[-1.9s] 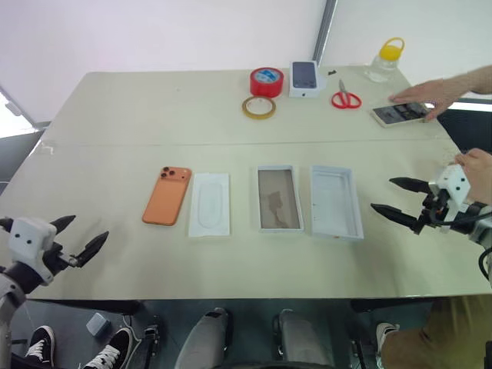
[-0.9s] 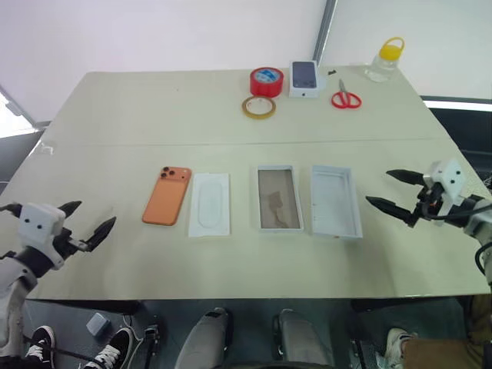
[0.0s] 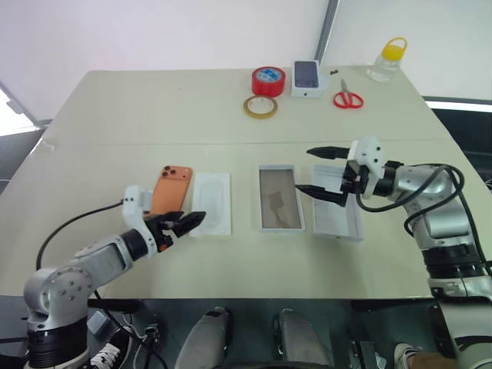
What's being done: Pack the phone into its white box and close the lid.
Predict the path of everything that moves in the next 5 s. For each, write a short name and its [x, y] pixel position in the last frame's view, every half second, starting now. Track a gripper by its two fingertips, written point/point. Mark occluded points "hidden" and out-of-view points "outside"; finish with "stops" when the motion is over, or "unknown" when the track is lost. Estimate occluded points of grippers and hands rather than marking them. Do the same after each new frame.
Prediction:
white insert tray: [210, 204] [213, 202] [217, 200] [219, 189] [220, 175] [232, 180] [243, 192] [245, 197] [248, 199] [245, 201] [246, 209]
white box base: [279, 198] [279, 198] [279, 198] [279, 198] [265, 201] [251, 204] [248, 205] [248, 204] [249, 204] [246, 208] [246, 211]
left gripper: [184, 212]/[206, 212] [194, 213]/[208, 213] [203, 213]/[210, 213] [209, 206]/[211, 206] [210, 193]/[212, 193] [220, 196]/[222, 198] [231, 206]/[233, 207] [233, 203]/[235, 203] [217, 187]/[222, 188] [152, 186]/[176, 193] [155, 184]/[179, 192]
right gripper: [306, 151]/[294, 186] [297, 171]/[288, 206] [287, 191]/[282, 226] [277, 204]/[273, 238] [259, 223]/[256, 236] [243, 225]/[243, 244] [284, 209]/[281, 228] [278, 187]/[272, 205] [262, 190]/[262, 193] [240, 214]/[240, 216] [233, 222]/[234, 224]

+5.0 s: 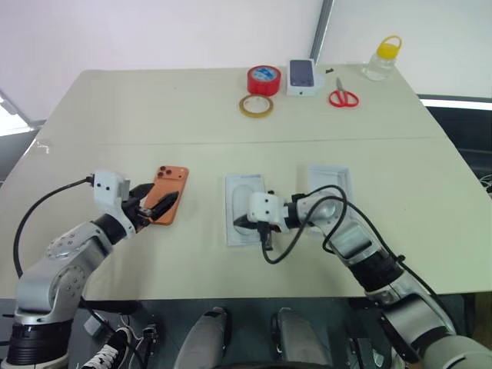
orange phone: [167, 195] [167, 195] [170, 197] [173, 198] [173, 197] [171, 196] [173, 192] [170, 196] [170, 199] [178, 199] [182, 197]
left gripper: [155, 184]/[179, 192] [120, 176]/[145, 178] [143, 187]/[161, 189] [166, 198]/[177, 199] [175, 204]/[184, 203] [176, 205]/[182, 205] [178, 205]/[182, 204] [176, 208]/[180, 206] [178, 209]/[181, 208] [185, 210]/[189, 208] [189, 209]/[193, 207]
right gripper: [233, 222]/[234, 224] [207, 170]/[207, 172] [197, 184]/[197, 186] [187, 197]/[187, 200] [185, 200]/[185, 203] [185, 201]/[185, 204] [192, 200]/[192, 206] [208, 199]/[207, 213] [231, 206]/[230, 238] [239, 225]/[240, 245] [245, 237]/[246, 245]

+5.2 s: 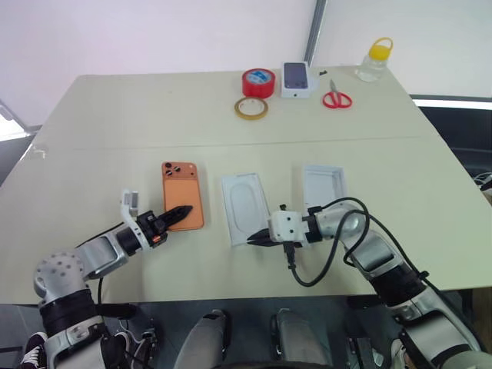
orange phone: [183, 196] [196, 172] [208, 170] [223, 181] [229, 189] [229, 191] [231, 191] [246, 194] [284, 201] stops
white insert tray: [246, 209] [232, 193] [229, 190] [229, 191] [229, 191] [229, 191] [231, 191] [246, 195] [284, 201] [291, 203] [288, 203]
white box base: [246, 210] [232, 194] [229, 192] [229, 192] [229, 192] [229, 192] [231, 193] [246, 197] [284, 203] [292, 204] [288, 204]
white box lid with phone picture: [329, 202] [329, 202] [329, 202] [329, 202] [329, 202] [329, 202] [330, 202] [338, 204] [356, 206] stops
left gripper: [190, 208]/[193, 207] [205, 185]/[208, 182] [216, 184]/[219, 182] [222, 188]/[229, 185] [219, 190]/[226, 187] [202, 188]/[206, 187] [192, 187]/[193, 187] [225, 195]/[227, 195] [261, 201]/[263, 202] [266, 200]/[267, 201] [249, 193]/[250, 194]
right gripper: [247, 239]/[247, 243] [226, 220]/[226, 224] [229, 208]/[227, 232] [244, 192]/[242, 228] [250, 183]/[246, 218] [252, 180]/[250, 201] [256, 180]/[256, 182] [267, 192]/[267, 194] [303, 196]/[304, 198] [313, 199]/[313, 201] [315, 193]/[315, 195]

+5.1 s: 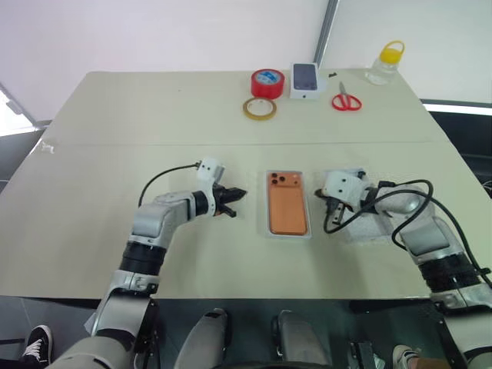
white box lid with phone picture: [357, 205] [367, 204] [368, 204] [368, 204] [368, 204] [368, 204] [368, 204] [366, 201] [349, 185] [304, 153] [253, 153]
left gripper: [245, 191]/[247, 192] [217, 175]/[226, 182] [191, 178]/[209, 202] [196, 180]/[211, 213] [202, 181]/[218, 213] [208, 182]/[225, 213] [210, 183]/[228, 214] [210, 182]/[228, 213] [209, 178]/[228, 207] [208, 172]/[227, 200] [202, 168]/[223, 192]
right gripper: [315, 191]/[315, 194] [324, 181]/[317, 190] [343, 177]/[324, 201] [344, 185]/[332, 214] [342, 190]/[328, 211] [340, 193]/[326, 208] [341, 198]/[331, 209] [343, 204]/[338, 209] [329, 188]/[327, 192] [290, 152]/[290, 155] [246, 150]/[247, 152]

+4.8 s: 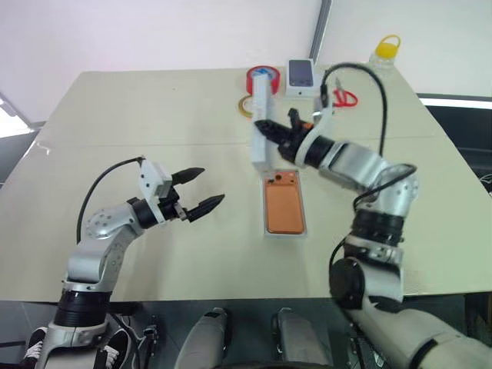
white box lid with phone picture: [261, 125] [241, 195] [250, 193] [267, 194] [279, 198] [281, 199] [282, 199] [291, 200] stops
left gripper: [205, 169]/[225, 194] [197, 167]/[219, 189] [235, 190]/[239, 194] [260, 190]/[262, 191] [279, 192]/[281, 193] [244, 186]/[246, 188] [258, 196]/[259, 198] [265, 196]/[267, 198] [267, 197]/[268, 198] [267, 196]/[269, 197] [272, 191]/[274, 192]
right gripper: [254, 122]/[256, 125] [232, 191]/[234, 193] [243, 186]/[245, 188] [273, 181]/[275, 184] [315, 173]/[317, 177] [310, 181]/[311, 183] [307, 188]/[307, 190] [313, 189]/[314, 191] [314, 189]/[314, 191] [314, 190]/[315, 192] [310, 194]/[311, 196]

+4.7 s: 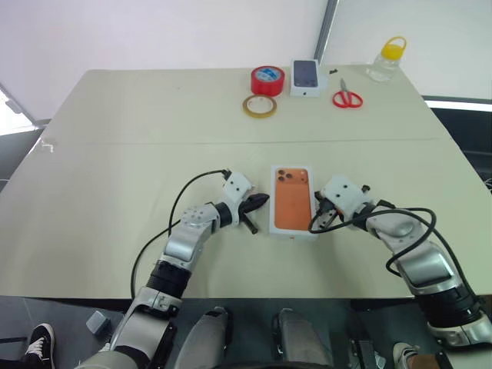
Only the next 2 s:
left gripper: [268, 195]/[270, 197] [275, 188]/[277, 189] [282, 181]/[284, 182] [219, 182]/[232, 191] [161, 181]/[184, 197]
right gripper: [315, 193]/[316, 195] [307, 194]/[307, 197] [299, 196]/[299, 198] [314, 184]/[304, 200] [325, 171]/[308, 198]

